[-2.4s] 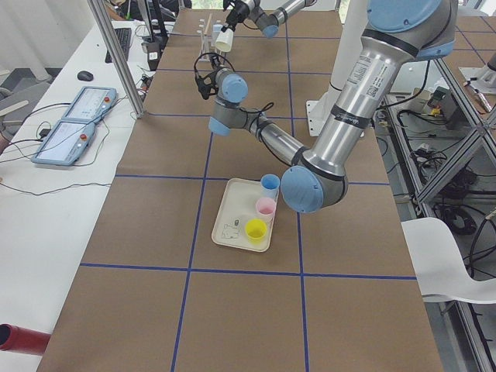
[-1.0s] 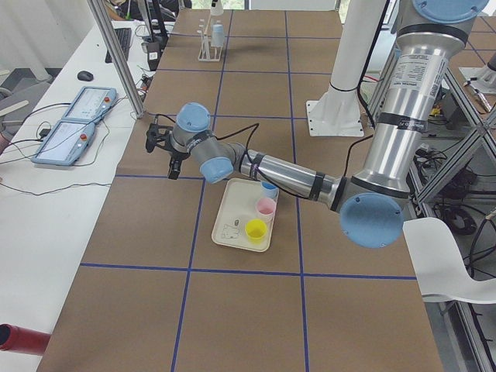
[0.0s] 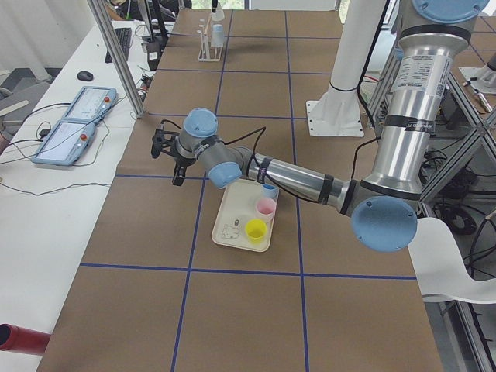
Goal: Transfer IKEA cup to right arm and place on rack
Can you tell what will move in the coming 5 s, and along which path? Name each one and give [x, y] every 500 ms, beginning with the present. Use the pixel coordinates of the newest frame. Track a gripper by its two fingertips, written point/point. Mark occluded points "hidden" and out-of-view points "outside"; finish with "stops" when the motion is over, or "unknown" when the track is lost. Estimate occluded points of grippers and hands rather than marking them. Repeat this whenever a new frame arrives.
white cup: [218, 12] [218, 14] [218, 16] [219, 19] [219, 24] stops
robot's left gripper: [175, 181]/[180, 159] [176, 180]/[181, 158] [176, 180]/[181, 157] [176, 179]/[181, 156] [178, 181]/[182, 158] [188, 203]/[194, 181] [216, 244]/[222, 221] [238, 252]/[242, 229] [248, 256]/[252, 235] [251, 255]/[255, 235] [254, 249]/[257, 237]
robot's right gripper: [215, 13]/[214, 8] [215, 16]/[215, 11] [216, 18]/[215, 12] [216, 19]/[215, 13] [217, 21]/[216, 14] [216, 21]/[215, 13] [211, 20]/[212, 12] [211, 22]/[211, 15] [213, 24]/[214, 18] stops

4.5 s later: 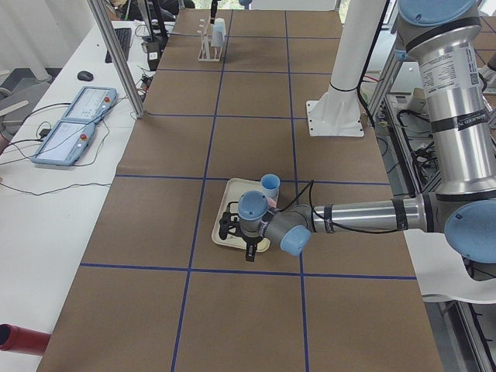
yellow cup: hidden hidden hidden [225, 205] hidden hidden [257, 47] [258, 44] [260, 40] [263, 35] [268, 32]
robot's left gripper: [251, 255]/[255, 235] [254, 249]/[256, 237] [256, 232]/[256, 232] [224, 209]/[224, 209] [216, 158]/[216, 158] [232, 108]/[231, 108] [252, 65]/[252, 65] [266, 48]/[266, 47] [265, 48]/[265, 48] [268, 44]/[268, 43] [274, 41]/[274, 41]
robot's right gripper: [213, 24]/[214, 18] [214, 25]/[215, 19] [215, 28]/[217, 23] [219, 31]/[222, 27] [227, 34]/[231, 33] [235, 30]/[238, 37] [246, 27]/[247, 40] [259, 23]/[259, 41] [261, 17]/[262, 38] stops

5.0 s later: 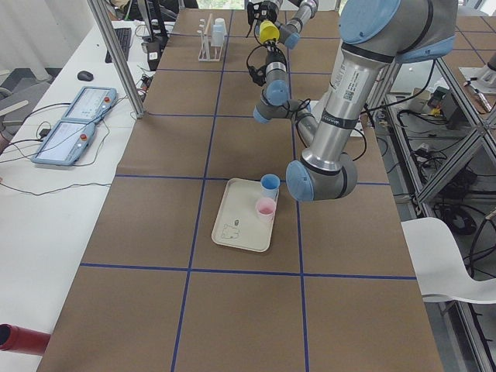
yellow cup: [268, 32] [267, 32] [260, 35] [241, 47] [222, 48] [203, 31] [192, 21] [193, 22] [196, 25] [198, 30] [199, 36]
robot's left gripper: [274, 41]/[274, 41] [273, 42]/[271, 39] [254, 59]/[246, 43] [221, 111]/[217, 88] [190, 153]/[192, 130] [191, 186]/[193, 164] [199, 205]/[203, 182] [202, 205]/[205, 182] [204, 205]/[207, 182] [208, 209]/[210, 186] [219, 221]/[220, 198]
robot's right gripper: [262, 20]/[263, 40] [263, 23]/[264, 38] [256, 26]/[256, 40] [237, 44]/[237, 52] [213, 46]/[213, 46] [195, 28]/[195, 24] [187, 19]/[187, 15] [190, 24]/[190, 19] [194, 27]/[193, 22] [196, 30]/[196, 25] [198, 33]/[197, 27]

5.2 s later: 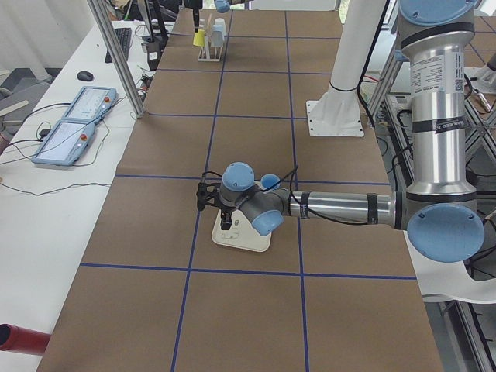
pink cup: hidden hidden hidden hidden hidden [253, 206] [224, 163] [228, 122] [237, 82] [247, 43] [250, 41]
robot's left gripper: [224, 225]/[225, 202] [249, 231]/[249, 209] [264, 234]/[264, 212] [266, 230]/[268, 210] [269, 217]/[269, 216] [247, 206]/[247, 205] [224, 162]/[224, 161] [230, 113]/[229, 112] [239, 70]/[239, 69] [251, 51]/[250, 50] [250, 50]/[250, 50]
robot's right gripper: [198, 33]/[197, 26] [195, 30]/[194, 24] [194, 28]/[194, 22] [196, 29]/[195, 22] [196, 28]/[196, 22] [198, 26]/[200, 21] [213, 26]/[217, 25] [231, 23]/[233, 27] [239, 20]/[241, 27] [237, 15]/[240, 25] [238, 19]/[241, 32]

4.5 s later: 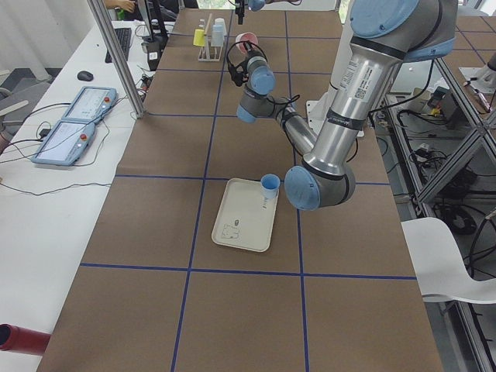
pink cup: [246, 43] [250, 41] [253, 38] [256, 35] [260, 34] [263, 33] [264, 33] [264, 33] [264, 33] [247, 32] [219, 29]
robot's left gripper: [251, 51]/[250, 50] [250, 50]/[250, 50] [251, 50]/[250, 50] [261, 42]/[261, 41] [269, 39]/[268, 39] [272, 39]/[271, 39] [272, 38]/[271, 38] [271, 39]/[270, 38] [271, 45]/[263, 38] [245, 70]/[232, 52] [219, 100]/[212, 76]
robot's right gripper: [237, 15]/[240, 25] [238, 18]/[240, 32] [249, 22]/[252, 38] [256, 19]/[258, 39] [258, 20]/[259, 40] [257, 20]/[259, 41] [258, 22]/[260, 42] [259, 23]/[261, 41] [258, 23]/[260, 39] [240, 17]/[242, 33] [213, 25]/[214, 34]

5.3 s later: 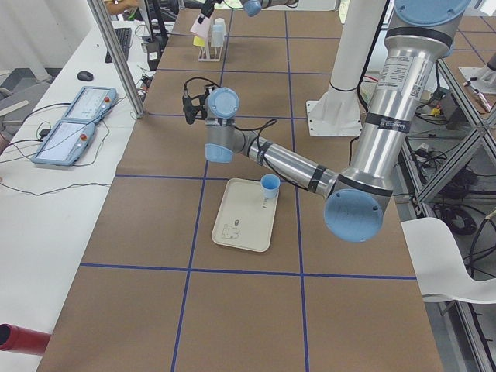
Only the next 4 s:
pink cup: [201, 27] [194, 15] [188, 9] [189, 12] [194, 17] [197, 19] [198, 19] [200, 22] [201, 25]
robot's left gripper: [211, 122]/[208, 98] [202, 156]/[202, 133] [201, 180]/[203, 157] [203, 182]/[205, 160] [204, 181]/[206, 159] stops
robot's right gripper: [199, 24]/[201, 26] [192, 12]/[192, 8] [186, 10]/[185, 4] [189, 16]/[188, 9] [194, 20]/[193, 15] [197, 21]/[196, 16] [199, 22]/[198, 17] [201, 23]/[200, 18] [202, 27]/[201, 20]

